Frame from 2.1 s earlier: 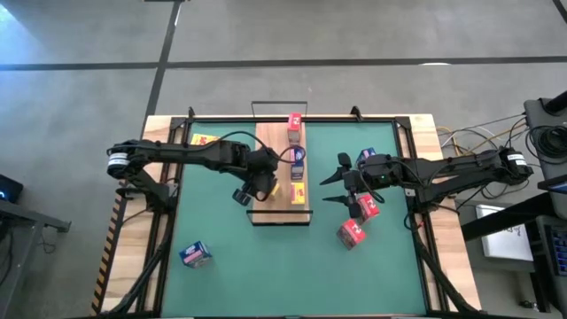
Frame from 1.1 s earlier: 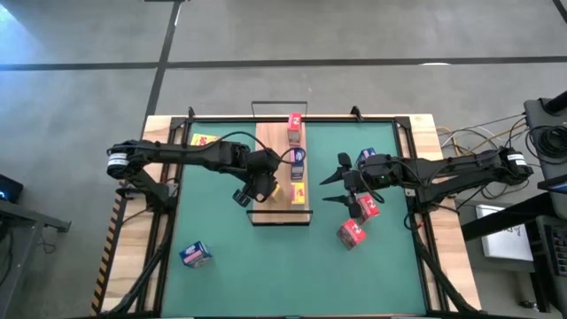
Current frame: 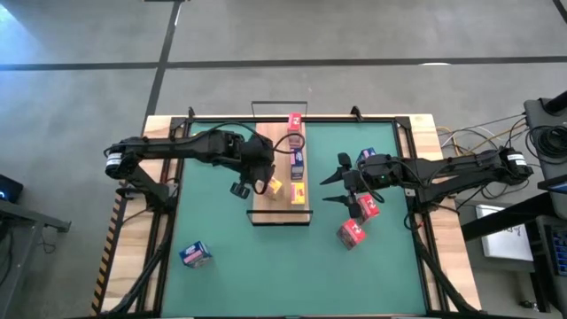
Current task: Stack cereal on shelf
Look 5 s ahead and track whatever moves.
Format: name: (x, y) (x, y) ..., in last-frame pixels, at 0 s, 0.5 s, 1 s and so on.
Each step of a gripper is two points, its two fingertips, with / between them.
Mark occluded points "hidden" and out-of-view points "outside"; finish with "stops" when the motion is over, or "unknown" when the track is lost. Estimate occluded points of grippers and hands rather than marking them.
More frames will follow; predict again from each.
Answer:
robot's left gripper: (264, 169)/(262, 174) (255, 164)/(255, 164) (266, 169)/(266, 169) (260, 170)/(260, 170) (269, 171)/(269, 171) (277, 176)/(277, 176) (282, 187)/(282, 187) (280, 193)/(280, 193) (281, 192)/(281, 192) (279, 169)/(279, 169) (281, 162)/(281, 162)

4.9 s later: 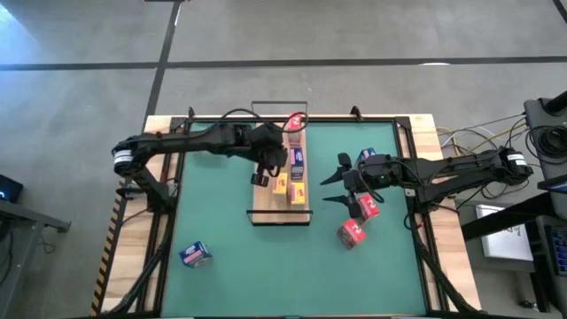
robot's left gripper: (281, 162)/(281, 162) (280, 167)/(280, 167) (280, 173)/(280, 173) (280, 180)/(280, 180) (279, 178)/(279, 178) (270, 177)/(270, 177) (259, 177)/(259, 177) stops
robot's right gripper: (323, 199)/(320, 186) (323, 199)/(320, 186) (323, 199)/(320, 186) (323, 199)/(320, 186) (323, 199)/(320, 186) (320, 184)/(322, 171) (333, 156)/(340, 149) (365, 149)/(375, 147) (362, 158)/(373, 154) (364, 157)/(375, 153) (364, 159)/(378, 153)

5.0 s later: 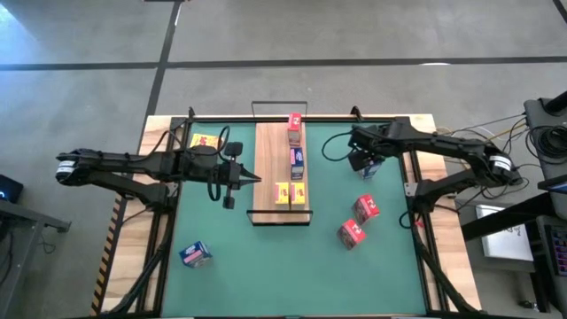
blue cereal box: (368, 163) (368, 163) (358, 156) (349, 149) (339, 143) (311, 145) (281, 146) (271, 157) (269, 161) stops
robot's left gripper: (261, 179)/(261, 179) (261, 179)/(261, 179) (262, 179)/(262, 179) (258, 177)/(258, 177) (253, 169)/(253, 169) (243, 161)/(243, 161) stops
robot's right gripper: (364, 159)/(378, 153) (363, 160)/(374, 156) (364, 160)/(373, 156) (360, 150)/(369, 147) (346, 137)/(354, 134) (320, 137)/(328, 134) (287, 137)/(295, 133) (267, 147)/(275, 143) (265, 154)/(272, 148) (267, 155)/(274, 149) (266, 160)/(274, 153)

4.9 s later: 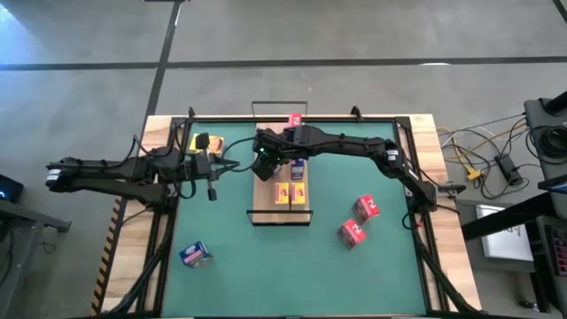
robot's left gripper: (239, 163)/(239, 163) (239, 163)/(239, 163) (240, 163)/(240, 163) (250, 167)/(250, 167) (262, 170)/(262, 170) (270, 162)/(270, 162) (274, 160)/(274, 160) (273, 160)/(273, 160) (265, 153)/(265, 153) (256, 147)/(256, 147) (259, 145)/(259, 145)
robot's right gripper: (267, 160)/(274, 153) (265, 160)/(276, 150) (270, 164)/(278, 152) (295, 175)/(302, 162) (308, 183)/(314, 170) (315, 185)/(319, 171) (318, 190)/(320, 175) (318, 196)/(319, 180) (323, 194)/(324, 178) stops

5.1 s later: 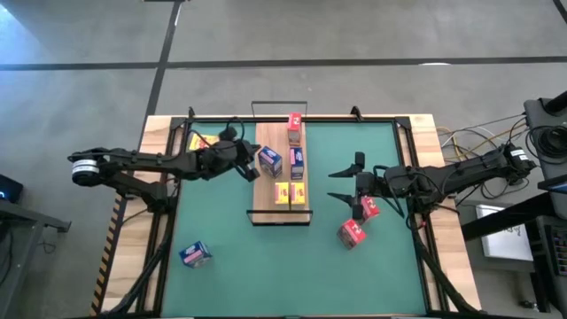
robot's left gripper: (260, 146)/(260, 146) (263, 146)/(263, 146) (259, 145)/(259, 145) (267, 145)/(267, 145) (277, 144)/(277, 144) (280, 151)/(280, 151) (279, 163)/(279, 163) (279, 160)/(279, 160) (263, 164)/(263, 164) (270, 152)/(270, 152) (271, 142)/(271, 142)

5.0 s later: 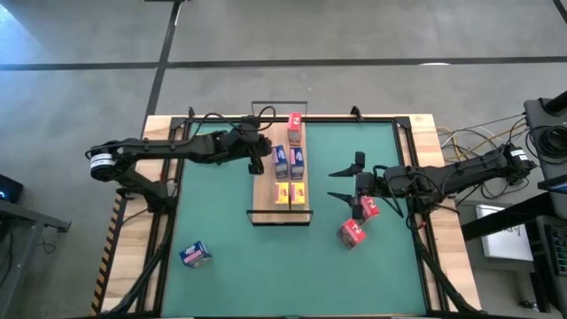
robot's left gripper: (271, 142)/(271, 142) (277, 146)/(277, 146) (278, 140)/(278, 140) (284, 164)/(284, 164) (282, 168)/(282, 168) (279, 167)/(279, 167) (279, 166)/(279, 166) (274, 143)/(274, 143) (278, 136)/(278, 136) (283, 142)/(283, 142) (287, 146)/(287, 146)

